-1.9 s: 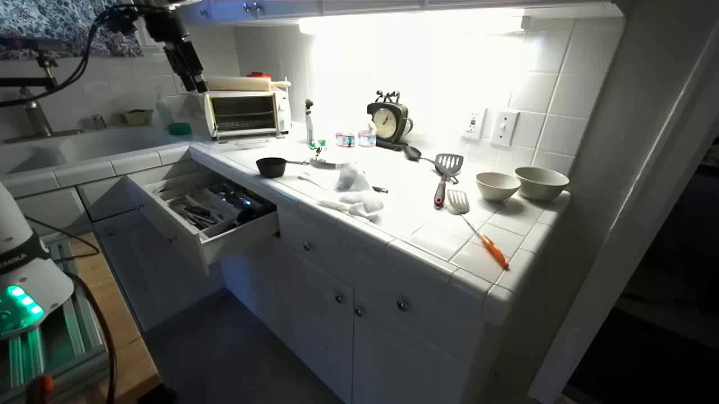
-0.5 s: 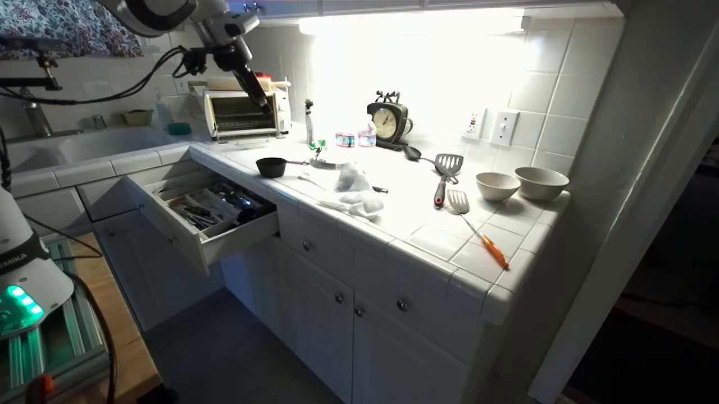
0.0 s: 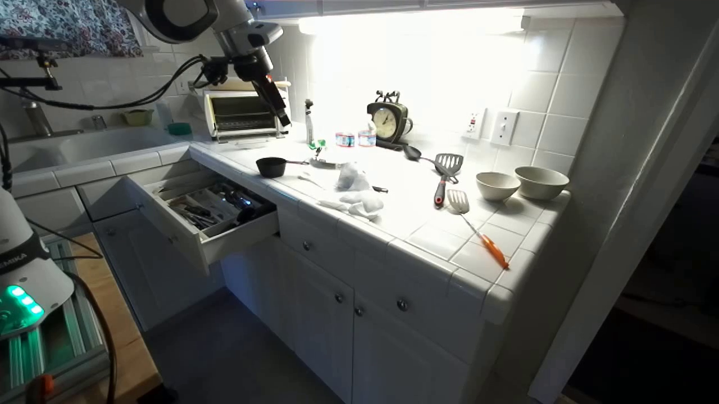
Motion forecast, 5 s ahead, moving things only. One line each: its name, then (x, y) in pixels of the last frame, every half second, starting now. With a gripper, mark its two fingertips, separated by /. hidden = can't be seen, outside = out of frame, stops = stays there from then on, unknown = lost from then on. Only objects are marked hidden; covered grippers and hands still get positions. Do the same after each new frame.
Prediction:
white paper towel: (353, 194) (353, 194) (353, 194) (353, 194) (353, 194) (353, 194) (353, 194) (353, 194) (355, 194) (350, 194) (336, 192)
gripper: (287, 125)/(277, 116) (289, 133)/(283, 124) (314, 149)/(304, 140) (332, 160)/(314, 155) (342, 172)/(325, 166) (346, 179)/(329, 173) (351, 190)/(334, 184) (352, 200)/(335, 194) (350, 201)/(338, 197) (344, 200)/(341, 199) (328, 198)/(327, 198)

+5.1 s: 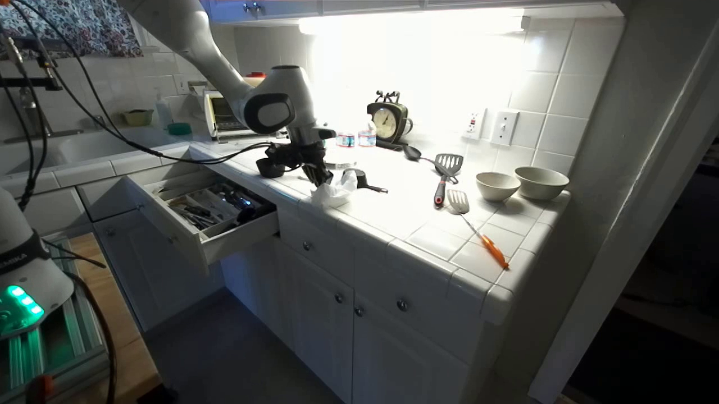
white paper towel: (333, 191) (324, 188) (321, 187) (329, 197) (331, 198) (315, 195) (304, 191) (312, 197) (325, 203) (315, 196) (302, 186)
gripper: (324, 197)/(324, 197) (314, 191)/(313, 191) (309, 191)/(309, 191) (323, 203)/(323, 202) (325, 204)/(324, 204) (312, 193)/(312, 193) (303, 189)/(303, 189) (313, 196)/(313, 196) (325, 206)/(325, 206) (311, 194)/(311, 193) (299, 186)/(299, 186)

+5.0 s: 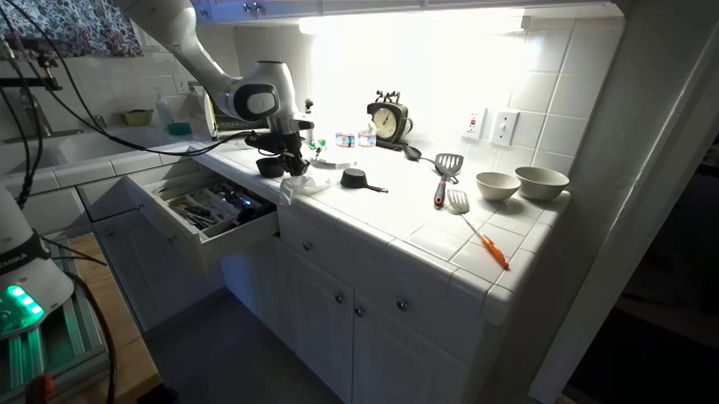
white paper towel: (302, 186) (307, 185) (319, 183) (326, 185) (326, 187) (325, 194) (325, 195) (326, 194) (315, 187) (299, 183) (299, 189)
gripper: (299, 186)/(299, 186) (305, 183)/(303, 182) (324, 169)/(313, 165) (333, 170)/(320, 161) (333, 176)/(323, 167) (324, 191)/(317, 181) (331, 193)/(323, 182) (331, 197)/(324, 190) (318, 190)/(316, 189) (298, 187)/(298, 186) (297, 191)/(297, 190)

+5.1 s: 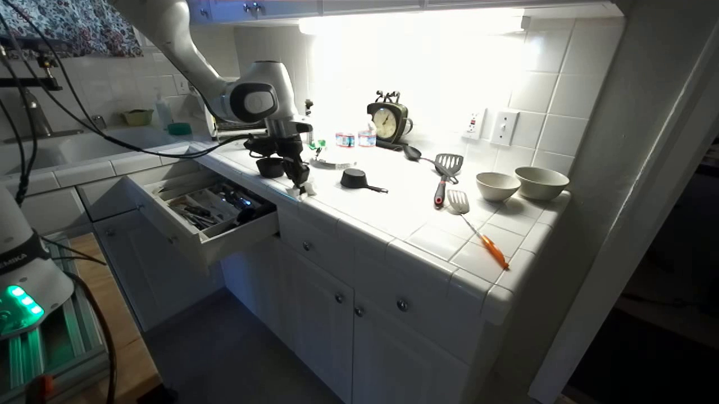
white paper towel: (300, 191) (319, 202) (332, 207) (324, 201) (303, 190) (296, 183) (302, 183) (312, 187) (308, 190) (295, 184) (300, 186)
gripper: (302, 194)/(302, 193) (320, 205)/(320, 205) (335, 212)/(335, 212) (326, 205)/(325, 205) (301, 191)/(301, 191) (296, 185)/(296, 185) (304, 184)/(304, 183) (318, 189)/(317, 189) (308, 193)/(308, 193) (292, 185)/(292, 185) (315, 188)/(315, 188)

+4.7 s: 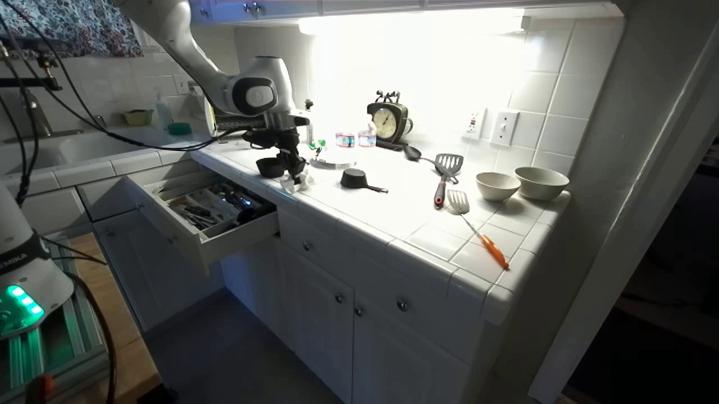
white paper towel: (293, 182) (304, 188) (305, 192) (284, 189) (282, 189) (289, 199) (299, 210) (304, 209) (311, 202) (317, 195) (317, 189)
gripper: (298, 184)/(297, 184) (322, 191)/(321, 191) (306, 195)/(306, 195) (283, 191)/(282, 191) (276, 188)/(276, 188) (292, 200)/(291, 200) (308, 214)/(308, 214) (308, 214)/(308, 214) (320, 188)/(319, 188) stops

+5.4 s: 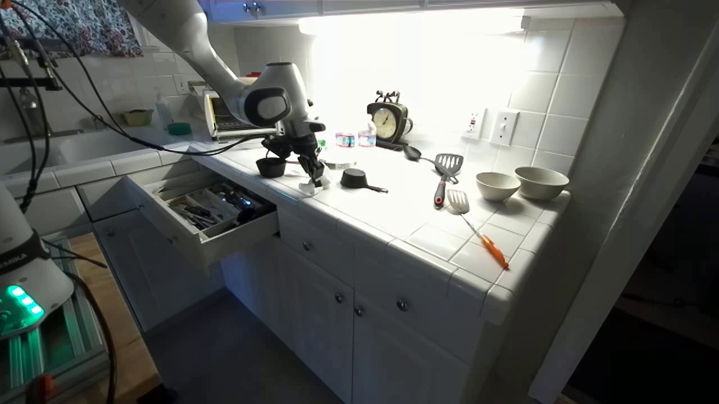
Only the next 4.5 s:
white paper towel: (313, 185) (313, 184) (313, 171) (308, 155) (305, 151) (317, 156) (325, 161) (332, 158) (321, 160) (309, 172)
gripper: (318, 187)/(318, 187) (315, 184)/(314, 184) (327, 181)/(321, 178) (326, 159)/(313, 152) (319, 160)/(304, 148) (338, 161)/(324, 159) (340, 163)/(336, 164) (344, 156)/(339, 156) (341, 160)/(327, 158) (326, 177)/(310, 171)

